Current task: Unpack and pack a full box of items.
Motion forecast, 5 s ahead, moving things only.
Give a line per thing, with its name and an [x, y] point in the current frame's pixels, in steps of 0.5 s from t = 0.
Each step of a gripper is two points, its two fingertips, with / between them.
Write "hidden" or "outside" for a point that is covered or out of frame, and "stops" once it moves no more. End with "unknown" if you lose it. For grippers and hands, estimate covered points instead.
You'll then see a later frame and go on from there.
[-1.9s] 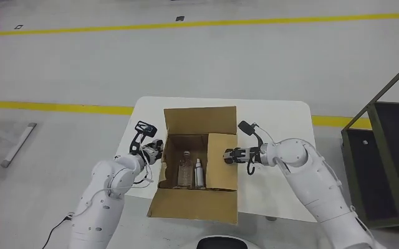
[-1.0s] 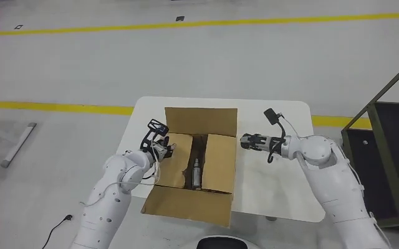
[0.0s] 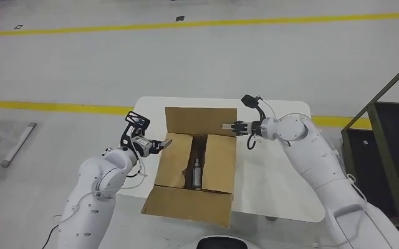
cardboard box: [196, 165] [193, 162] [193, 162] [193, 162] [193, 162] [193, 162] [191, 162] [190, 161] [195, 156] [204, 150] [206, 148]
white spray bottle: [196, 174] [195, 172] [195, 172] [195, 172] [195, 172] [195, 172] [193, 171] [192, 170] [197, 166] [205, 159] [206, 157]
robot's left gripper: [142, 127]/[173, 142] [141, 126]/[172, 140] [141, 125]/[171, 139] [141, 125]/[171, 139] [141, 125]/[171, 139] [141, 125]/[171, 139] [141, 125]/[171, 139] [141, 125]/[171, 139] [141, 125]/[171, 139] [144, 126]/[174, 141] [152, 139]/[170, 170]
robot's right gripper: [221, 127]/[236, 129] [231, 121]/[232, 121] [232, 124]/[239, 124] [231, 122]/[248, 121] [223, 128]/[236, 118] [217, 127]/[231, 117] [212, 130]/[223, 121] [214, 125]/[214, 125] [226, 119]/[226, 118] [238, 113]/[238, 113] [238, 113]/[238, 113]

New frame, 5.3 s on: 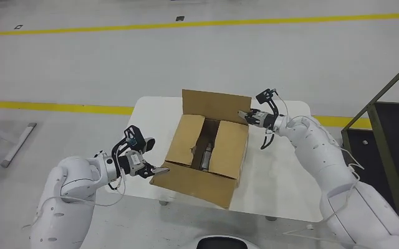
robot's left gripper: [153, 140]/[169, 172] [151, 147]/[165, 182] [132, 171]/[144, 198] [159, 194]/[159, 194] [173, 179]/[173, 180] [182, 163]/[183, 167] [183, 157]/[184, 161] [180, 153]/[181, 156] [168, 138]/[180, 157] [134, 141]/[154, 163] [158, 157]/[158, 157]
robot's right gripper: [238, 113]/[238, 113] [237, 114]/[237, 113] [237, 116]/[237, 116] [236, 117]/[237, 117] [230, 126]/[237, 114] [227, 131]/[237, 107] [223, 132]/[224, 130] [219, 140]/[219, 140] [220, 130]/[220, 130] [228, 118]/[228, 118] [249, 112]/[249, 111]

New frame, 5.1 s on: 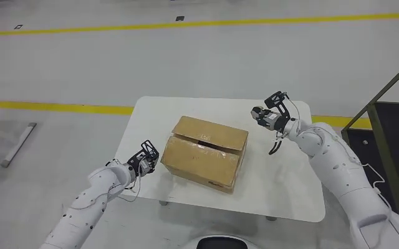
cardboard box: [206, 154] [219, 154] [225, 155] stops
robot's left gripper: [158, 157]/[158, 157] [181, 165]/[181, 165] [174, 161]/[182, 178] [150, 155]/[168, 180] [151, 153]/[170, 178] [165, 151]/[184, 175] [168, 152]/[188, 175] [171, 145]/[192, 165] [161, 134]/[186, 150] [159, 120]/[188, 137] [177, 114]/[204, 136]
robot's right gripper: [250, 113]/[250, 113] [244, 115]/[245, 115] [232, 116]/[232, 116] [223, 133]/[223, 133] [225, 137]/[225, 137] [224, 137]/[225, 137] [223, 138]/[223, 138] [222, 139]/[223, 139] [221, 139]/[221, 139] [221, 139]/[221, 139] [226, 132]/[226, 132]

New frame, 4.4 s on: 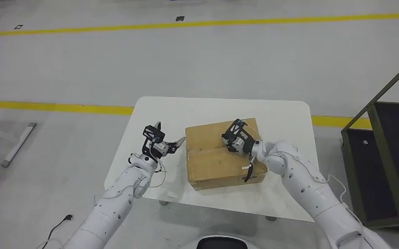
robot's left gripper: [158, 122]/[186, 139] [173, 113]/[201, 135] [190, 118]/[215, 142] [193, 116]/[218, 140] [174, 113]/[201, 134] [155, 132]/[181, 149] [155, 136]/[181, 153] [135, 134]/[165, 142] [144, 136]/[173, 147] [150, 138]/[178, 150] [153, 139]/[180, 152]
robot's right gripper: [221, 139]/[221, 139] [223, 135]/[223, 135] [246, 121]/[253, 116] [247, 128]/[256, 118] [245, 137]/[257, 121] [239, 127]/[238, 133] [233, 131]/[234, 141] [220, 132]/[228, 144] [219, 137]/[219, 138] [220, 137]/[220, 137] [225, 145]/[225, 145]

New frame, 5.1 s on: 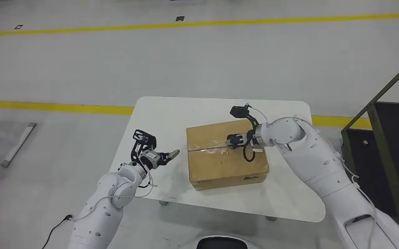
cardboard box: [226, 154] [228, 154] [229, 154] [229, 154] [230, 153] [233, 152] stops
robot's right gripper: [226, 144]/[226, 144] [226, 147]/[226, 147] [228, 142]/[228, 142] [229, 145]/[229, 145] [229, 144]/[239, 141] [232, 138]/[253, 136] [227, 126]/[232, 125] [209, 145]/[209, 145] [212, 144]/[212, 144] [219, 142]/[219, 142] [249, 122]/[249, 122]

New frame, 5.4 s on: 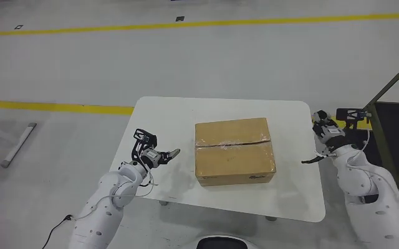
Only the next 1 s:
robot's left gripper: [154, 138]/[181, 151] [154, 138]/[181, 151] [132, 133]/[163, 139]
robot's right gripper: [313, 113]/[313, 113] [315, 121]/[315, 121] [330, 136]/[331, 136]

